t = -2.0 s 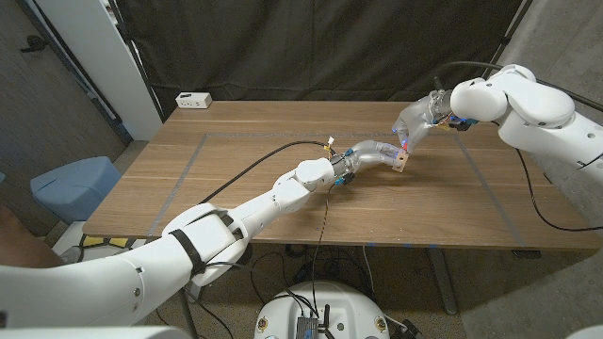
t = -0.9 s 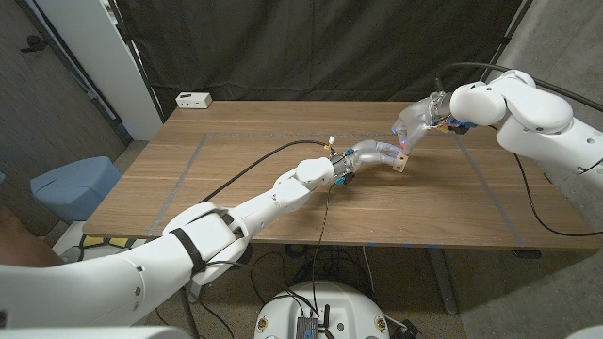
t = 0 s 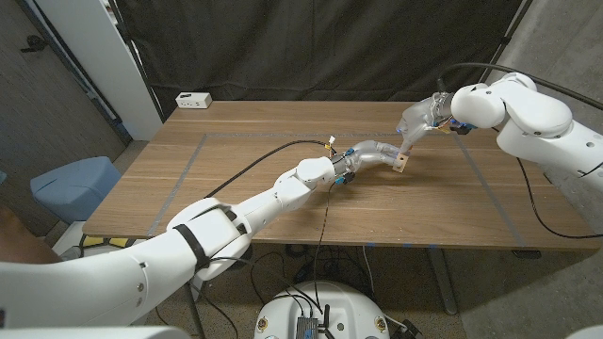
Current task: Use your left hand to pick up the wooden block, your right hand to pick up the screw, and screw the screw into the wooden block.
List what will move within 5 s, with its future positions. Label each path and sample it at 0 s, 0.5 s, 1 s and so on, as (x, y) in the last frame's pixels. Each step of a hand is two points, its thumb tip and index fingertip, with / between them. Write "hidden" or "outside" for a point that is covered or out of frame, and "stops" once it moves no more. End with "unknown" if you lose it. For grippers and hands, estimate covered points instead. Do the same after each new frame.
right robot hand: (401, 152)/(407, 145) (399, 151)/(410, 145) (394, 151)/(412, 145) (392, 149)/(414, 144) (387, 150)/(413, 143) (387, 150)/(411, 142) (393, 143)/(408, 138) (398, 144)/(403, 135) (402, 148)/(401, 136) (407, 151)/(405, 138) (409, 152)/(406, 141)

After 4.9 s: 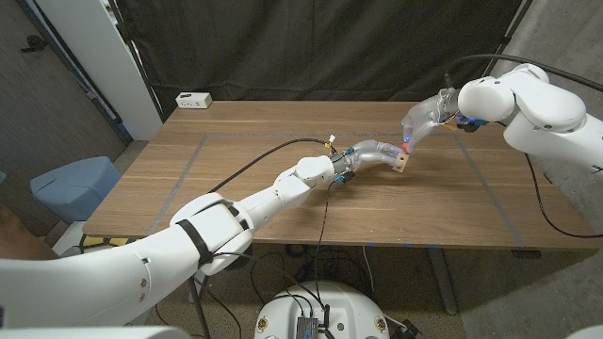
right robot hand: (409, 152)/(406, 140) (410, 151)/(407, 142) (409, 151)/(407, 142) (409, 151)/(407, 142) (409, 151)/(407, 142) (409, 152)/(409, 143) (408, 153)/(412, 144) (405, 153)/(415, 146) stops

